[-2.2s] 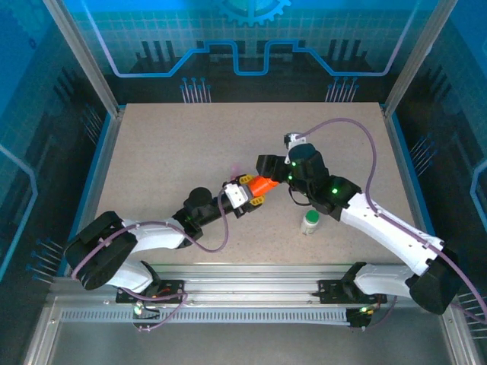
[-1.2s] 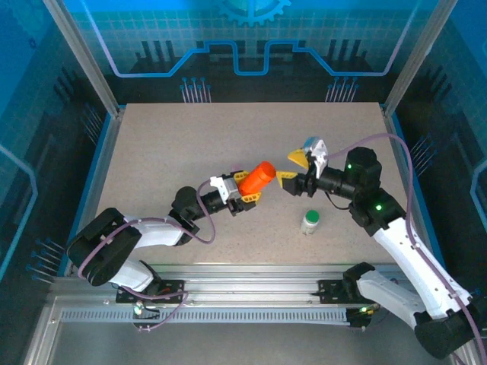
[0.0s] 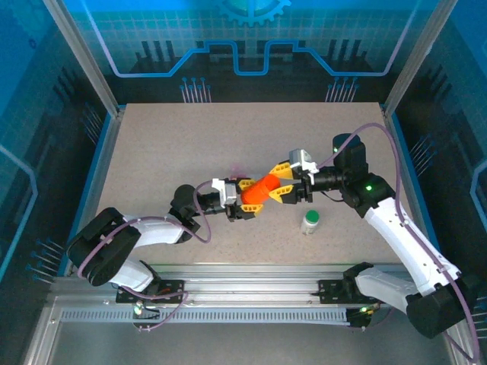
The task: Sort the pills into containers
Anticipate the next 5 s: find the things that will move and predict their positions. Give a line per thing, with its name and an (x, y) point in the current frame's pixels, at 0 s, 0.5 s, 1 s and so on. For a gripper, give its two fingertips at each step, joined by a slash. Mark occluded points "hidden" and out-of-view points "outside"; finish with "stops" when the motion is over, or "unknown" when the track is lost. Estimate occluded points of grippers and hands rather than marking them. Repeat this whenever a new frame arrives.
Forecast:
robot's left gripper: (261, 189)/(263, 205) (258, 187)/(262, 202) (257, 186)/(263, 200) (255, 182)/(262, 197) (259, 185)/(266, 199) (261, 183)/(267, 199) (261, 181)/(267, 196) (264, 189)/(267, 206) (264, 190)/(267, 206) (261, 181)/(267, 197) (259, 179)/(266, 193)
robot's right gripper: (271, 191)/(271, 177) (261, 186)/(265, 174) (264, 182)/(273, 175) (264, 176)/(275, 173) (268, 169)/(285, 170) (266, 161)/(285, 161) (273, 166)/(288, 152) (276, 194)/(281, 170) (274, 194)/(276, 180) (258, 179)/(264, 167) (257, 170)/(272, 166)

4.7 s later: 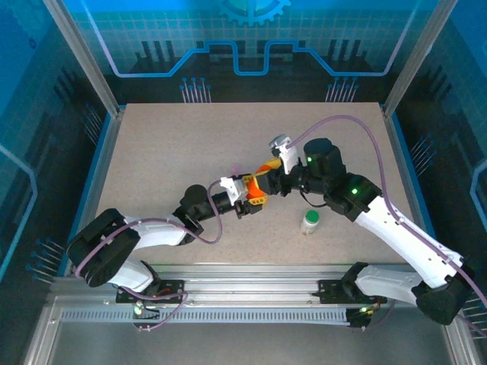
orange pill bottle: (261, 182) (261, 181) (258, 179) (257, 183) (257, 188) (257, 190) (255, 186) (254, 181) (257, 186) (258, 190) (258, 191)
robot's left gripper: (261, 182)/(267, 196) (258, 179)/(266, 193) (258, 177)/(266, 191) (258, 184)/(262, 199) (259, 189)/(263, 204) (260, 191)/(263, 206) (257, 189)/(262, 203) (254, 180)/(261, 194) (258, 186)/(262, 201) (259, 189)/(262, 205) (260, 191)/(262, 207)
robot's right gripper: (256, 175)/(265, 167) (258, 167)/(277, 164) (253, 162)/(277, 150) (267, 185)/(273, 158) (263, 194)/(260, 171) (262, 193)/(260, 177) (257, 179)/(265, 171) (258, 167)/(276, 162) (265, 188)/(272, 164) (263, 197)/(265, 172) (262, 193)/(263, 178)

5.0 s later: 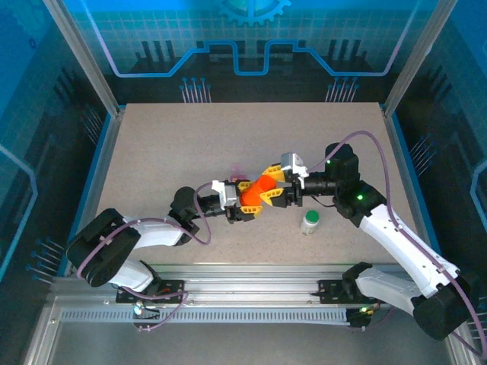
orange pill bottle: (258, 191) (258, 186) (260, 186) (265, 181) (277, 166) (304, 141) (306, 132) (306, 132) hidden (306, 132) (306, 132)
robot's left gripper: (260, 191)/(262, 207) (256, 186)/(262, 200) (255, 184)/(262, 198) (255, 185)/(262, 199) (249, 171)/(266, 197) (221, 159)/(246, 176) (206, 161)/(232, 169) (200, 162)/(226, 165) (192, 164)/(216, 158) (197, 167)/(220, 156) (211, 164)/(229, 158)
robot's right gripper: (262, 193)/(263, 178) (264, 186)/(270, 178) (258, 184)/(269, 178) (255, 181)/(264, 177) (273, 161)/(285, 158) (298, 135)/(310, 133) (300, 128)/(312, 126) (297, 127)/(315, 124) (289, 126)/(308, 123) (258, 167)/(273, 165) (252, 179)/(265, 178)

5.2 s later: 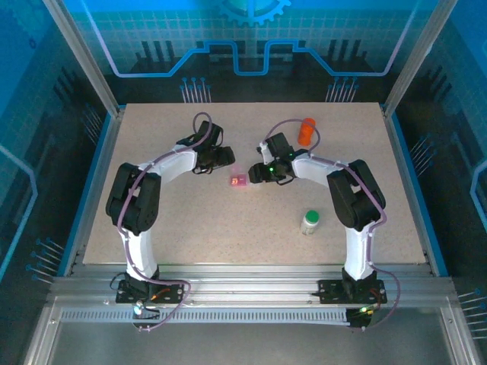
robot's left gripper: (212, 166)/(229, 160) (214, 168)/(230, 163) (215, 167)/(231, 161) (212, 169)/(229, 164) (213, 171)/(229, 167) (213, 176)/(227, 171) (212, 174)/(226, 169) (209, 179)/(223, 174) (214, 181)/(228, 176) (220, 190)/(234, 185) (229, 194)/(239, 192)

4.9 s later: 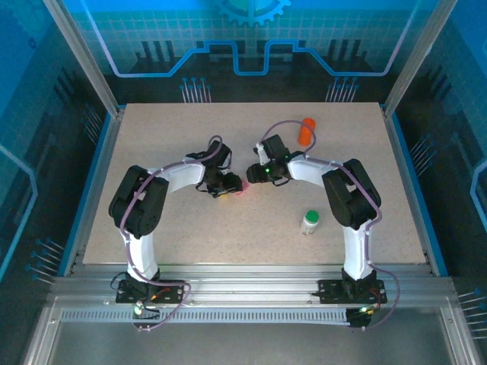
pink and clear pill organizer: (246, 183) (245, 182) (244, 182) (244, 182) (244, 182) (243, 182) (242, 181) (240, 180) (237, 181) stops
robot's left gripper: (227, 195)/(239, 192) (220, 187)/(230, 184) (213, 169)/(224, 167) (181, 165)/(205, 161) (208, 168)/(226, 170) (225, 169)/(239, 178) (219, 169)/(232, 180) (221, 175)/(233, 187) (225, 177)/(236, 186) (228, 177)/(238, 186) (228, 180)/(236, 187)
robot's right gripper: (250, 178)/(260, 177) (249, 178)/(259, 177) (252, 177)/(263, 176) (252, 179)/(263, 177) (252, 179)/(262, 178) (249, 179)/(258, 180) (246, 172)/(254, 174) (245, 172)/(251, 173) stops

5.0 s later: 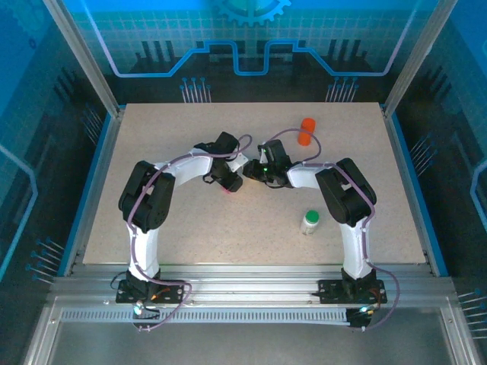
pink and clear pill organizer: (234, 182) (233, 181) (231, 179) (229, 177) (228, 176) (231, 175) (234, 175) (237, 175) (237, 174) (241, 178) (244, 186)
robot's left gripper: (228, 180)/(236, 187) (228, 179)/(238, 187) (228, 181)/(235, 185) (222, 178)/(231, 181) (222, 179)/(230, 179) (228, 175)/(235, 176) (241, 180)/(246, 182) (232, 174)/(237, 176) (214, 170)/(228, 174) (210, 168)/(225, 171) (223, 171)/(239, 178)
robot's right gripper: (244, 172)/(249, 173) (244, 172)/(249, 173) (245, 172)/(249, 173) (242, 170)/(247, 171) (248, 176)/(255, 177) (254, 170)/(262, 171) (265, 172)/(273, 172) (250, 163)/(259, 162) (239, 155)/(248, 154) (239, 163)/(248, 161) (260, 175)/(269, 176)

